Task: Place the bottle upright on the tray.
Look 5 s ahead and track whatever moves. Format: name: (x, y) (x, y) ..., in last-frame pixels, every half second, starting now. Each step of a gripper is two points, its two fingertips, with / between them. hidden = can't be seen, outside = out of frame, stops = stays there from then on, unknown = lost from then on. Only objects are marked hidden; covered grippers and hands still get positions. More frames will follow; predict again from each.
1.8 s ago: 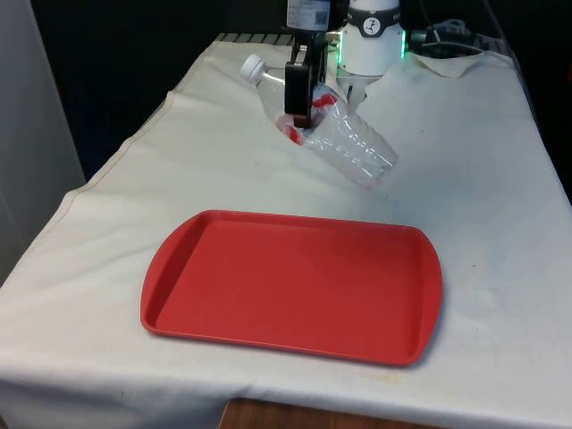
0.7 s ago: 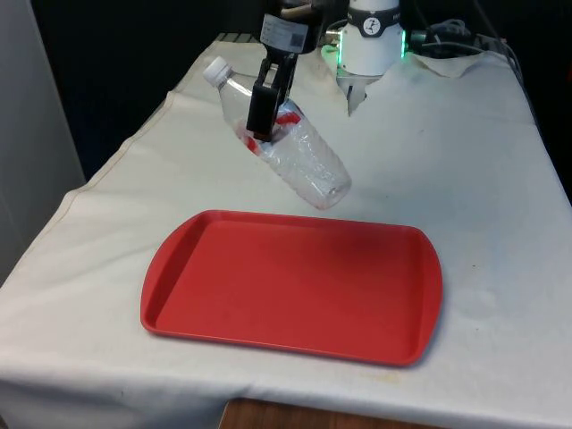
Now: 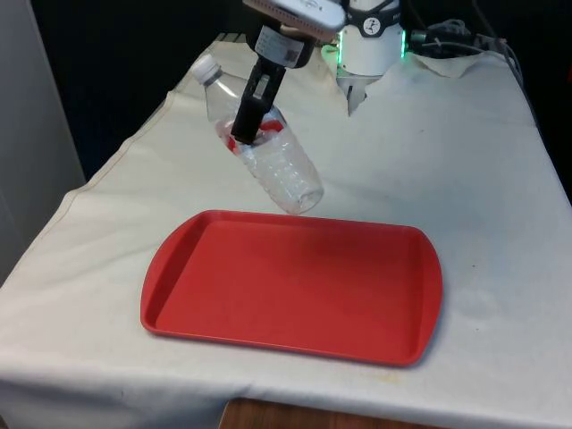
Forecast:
clear plastic bottle: (259, 138) (264, 142) (257, 145) (257, 149) (256, 150) (258, 158) (263, 172) (270, 185) (275, 197) (277, 202) (277, 205)
black robot gripper: (242, 140)/(251, 118) (247, 146)/(255, 123) (243, 147)/(252, 126) (244, 151)/(253, 130) (244, 151)/(253, 131) (245, 157)/(255, 137) (250, 168)/(259, 148) (257, 178)/(267, 159) (262, 189)/(272, 168) (265, 196)/(275, 174) (265, 200)/(275, 177)

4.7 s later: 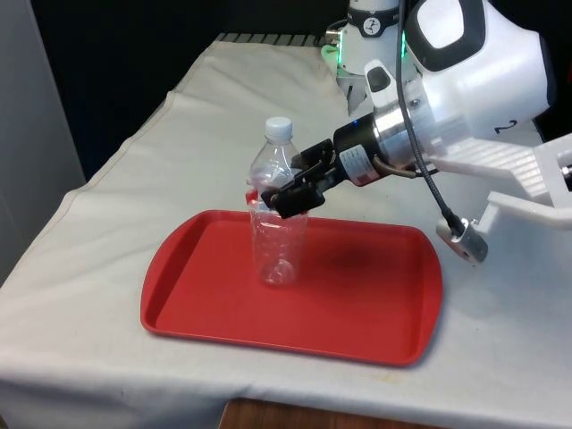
black robot gripper: (266, 198)/(276, 176) (265, 201)/(274, 178) (263, 203)/(273, 180) (261, 205)/(272, 180) (258, 211)/(274, 176) (257, 216)/(277, 172) (261, 212)/(281, 170) (267, 210)/(285, 169) (264, 208)/(282, 169) (263, 186)/(282, 150) (267, 156)/(289, 122)

